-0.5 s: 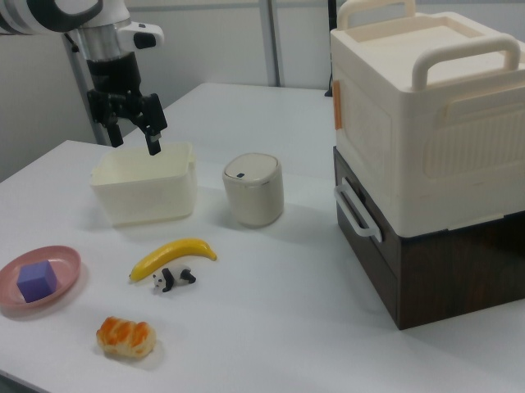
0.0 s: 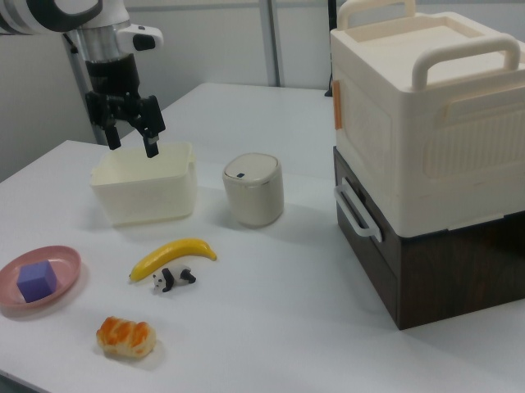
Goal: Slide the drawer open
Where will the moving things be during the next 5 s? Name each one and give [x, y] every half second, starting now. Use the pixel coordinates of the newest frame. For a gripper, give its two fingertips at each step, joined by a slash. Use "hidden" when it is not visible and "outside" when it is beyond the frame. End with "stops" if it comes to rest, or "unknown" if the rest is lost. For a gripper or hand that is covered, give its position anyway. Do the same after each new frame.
gripper: [158, 157]/[123, 151] [163, 156]/[121, 154] [206, 159]/[160, 164] [267, 177]/[224, 189] [334, 200]/[294, 220] [354, 209]/[318, 232] [360, 200]/[326, 225] [361, 209]/[340, 225] [360, 214]/[354, 219] [360, 215]/[355, 219] [353, 216]/[348, 221]

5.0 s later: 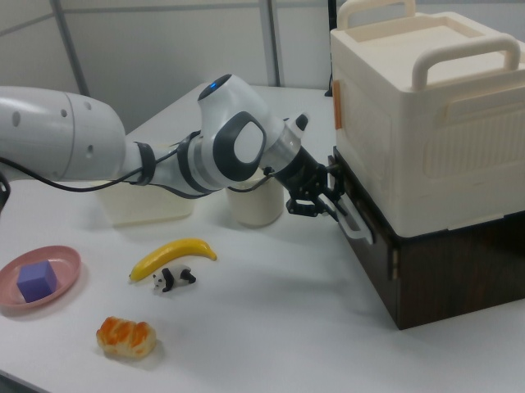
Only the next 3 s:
wooden drawer with white handle: [380, 212] [366, 216] [353, 220] [345, 222] stops
gripper: [353, 216]/[348, 221] [332, 220]/[327, 224] [317, 223]/[312, 227] [312, 220]/[304, 227] [303, 198]/[268, 223] [248, 184]/[210, 193] [212, 168]/[178, 166]

